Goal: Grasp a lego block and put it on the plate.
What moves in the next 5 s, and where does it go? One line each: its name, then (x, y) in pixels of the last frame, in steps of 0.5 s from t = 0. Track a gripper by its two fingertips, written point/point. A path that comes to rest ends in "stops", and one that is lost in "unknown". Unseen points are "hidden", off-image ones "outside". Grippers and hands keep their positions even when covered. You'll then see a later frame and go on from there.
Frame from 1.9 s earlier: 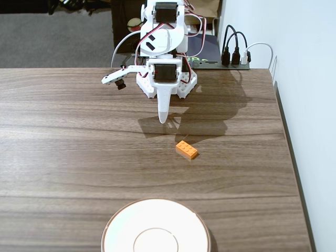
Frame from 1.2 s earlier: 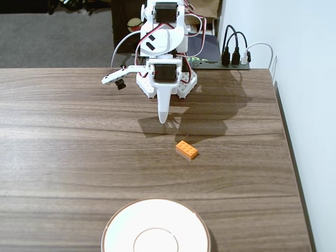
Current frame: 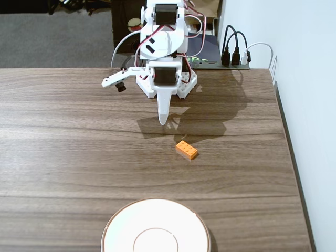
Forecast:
gripper: (163, 124)/(163, 124) (161, 125)/(161, 125) (155, 122)/(155, 122) (157, 121)/(157, 121) (165, 118)/(168, 117) (170, 130)/(175, 128) (174, 142)/(190, 133) (172, 149)/(187, 141) (174, 156)/(189, 148) (176, 157)/(182, 154) (179, 150)/(185, 148)

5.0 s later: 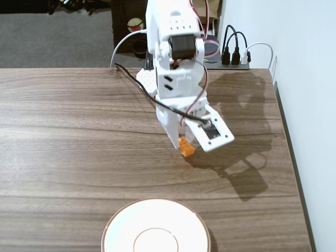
orange lego block: (185, 146) (171, 142) (154, 147) (149, 173) (145, 196) (150, 209) (156, 220) (156, 238) (156, 242) stops
gripper: (179, 150)/(185, 148) (165, 143)/(173, 142) (148, 150)/(156, 150) (145, 172)/(154, 172) (139, 199)/(147, 200) (147, 211)/(155, 213) (152, 214)/(167, 217) (153, 207)/(172, 210) (161, 163)/(162, 163) (164, 138)/(165, 138) (169, 129)/(169, 129)

